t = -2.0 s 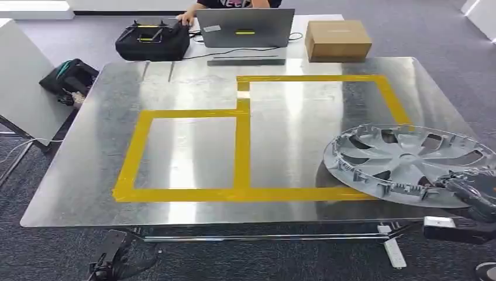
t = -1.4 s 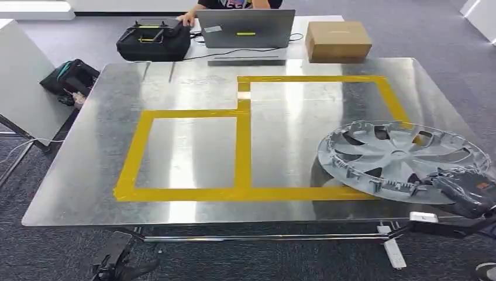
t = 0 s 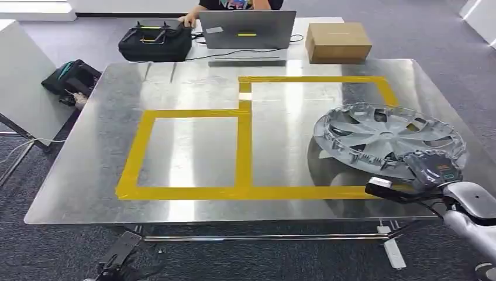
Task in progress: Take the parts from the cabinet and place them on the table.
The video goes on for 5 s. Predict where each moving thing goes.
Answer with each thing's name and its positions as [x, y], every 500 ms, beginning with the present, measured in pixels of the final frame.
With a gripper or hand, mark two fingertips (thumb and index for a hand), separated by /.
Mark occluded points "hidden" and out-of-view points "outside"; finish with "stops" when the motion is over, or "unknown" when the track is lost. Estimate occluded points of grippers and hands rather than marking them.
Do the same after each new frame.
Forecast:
grey plastic hubcap: [389, 141] [388, 143] [384, 141] [376, 146] [376, 146] [376, 146] [366, 141] [364, 133] [366, 120] [359, 105] [356, 93]
left gripper: [134, 234]/[162, 267] [136, 234]/[162, 264] [136, 234]/[158, 251] [130, 237]/[139, 243] [124, 238]/[132, 244] [122, 238]/[131, 244] [123, 238]/[131, 244] [123, 238]/[131, 243] [120, 238]/[128, 244] [115, 240]/[124, 247] [114, 242]/[122, 248]
right gripper: [394, 154]/[398, 166] [392, 151]/[396, 167] [394, 147]/[400, 166] [418, 170]/[436, 138] [443, 158]/[480, 116] [490, 194]/[489, 123] outside outside outside outside outside
seated person's hand: [194, 27]/[186, 27] [193, 26]/[186, 26] [193, 26]/[186, 26] [193, 26]/[186, 26] [193, 26]/[186, 26] [193, 26]/[186, 26] [190, 25]/[182, 25] [192, 22]/[184, 22] [199, 17]/[192, 16] [199, 13]/[192, 12] [201, 9]/[194, 8]

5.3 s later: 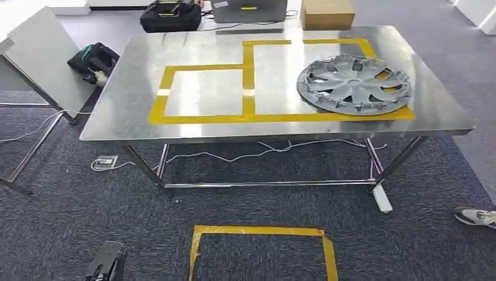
grey plastic hubcap: [354, 85] [357, 75] [349, 69] [352, 68] [344, 64] [332, 60] [307, 55] [293, 53] [261, 50] [245, 49] [211, 50]
left gripper: [113, 243]/[122, 248] [115, 242]/[123, 247] [116, 240]/[124, 246] [117, 240]/[125, 246] [117, 242]/[126, 247] [118, 243]/[126, 248] [118, 244]/[127, 251] [116, 251]/[125, 257] [118, 255]/[126, 260] [118, 251]/[127, 258] [119, 248]/[128, 254]
seated person's hand: [202, 6]/[195, 5] outside outside outside outside outside outside outside outside outside [47, 14]/[39, 12]
standing person's left hand: outside outside outside outside outside outside outside outside [485, 54]/[490, 63] [459, 52]/[463, 61] [423, 39]/[429, 47]

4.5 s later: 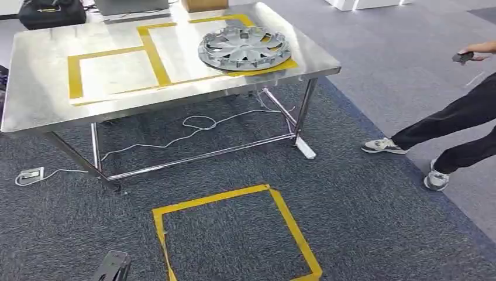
grey plastic hubcap: [245, 49] [211, 50] [192, 51] [158, 56] [139, 57] [103, 65] [81, 68] [48, 78] [28, 87] [8, 96] [2, 99]
left gripper: [118, 251]/[127, 258] [119, 248]/[128, 254] [121, 246]/[129, 251] [123, 247]/[132, 252] [124, 245]/[133, 251] [125, 247]/[134, 252] [126, 242]/[135, 247] stops
seated person's hand: outside [47, 14]/[39, 12] [8, 11]/[2, 9] outside outside outside outside outside outside outside outside
standing person's left hand: [459, 52]/[463, 61] [423, 39]/[429, 47] [398, 37]/[404, 46] [362, 27]/[368, 35] [339, 27]/[345, 35] [303, 22]/[309, 29] [284, 22]/[290, 30] [250, 20]/[257, 27] [220, 21]/[227, 28] [190, 22]/[197, 29] [165, 22]/[172, 29]
standing person's right hand: outside outside outside outside [480, 78]/[487, 78] [443, 64]/[451, 64] [418, 62]/[425, 61] [384, 51]/[391, 50] [354, 46]/[360, 45] [323, 41]/[329, 40] [300, 40]/[306, 39]

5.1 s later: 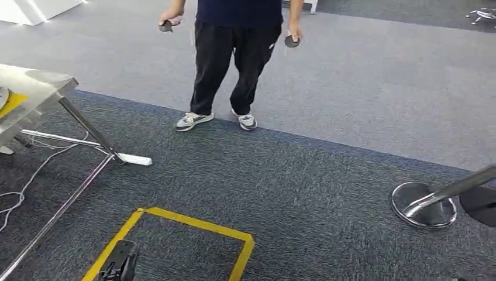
right gripper: outside outside outside outside outside [452, 277]/[446, 279] [449, 274]/[442, 278] [444, 273]/[437, 277] [442, 274]/[435, 278] [441, 275]/[434, 278] outside
standing person's left hand: [160, 23]/[167, 30] [120, 30]/[128, 36] [95, 30]/[103, 36] [59, 38]/[67, 45] [24, 47]/[33, 54] [1, 57]/[9, 64] outside outside outside outside outside
standing person's right hand: [295, 40]/[301, 39] [257, 37]/[262, 36] [237, 38]/[243, 36] [206, 39]/[212, 38] [175, 40]/[181, 40] [146, 41]/[150, 41] [116, 46]/[121, 46] [88, 52]/[93, 53] [56, 58]/[62, 60] [24, 68]/[29, 71] [4, 78]/[9, 82]

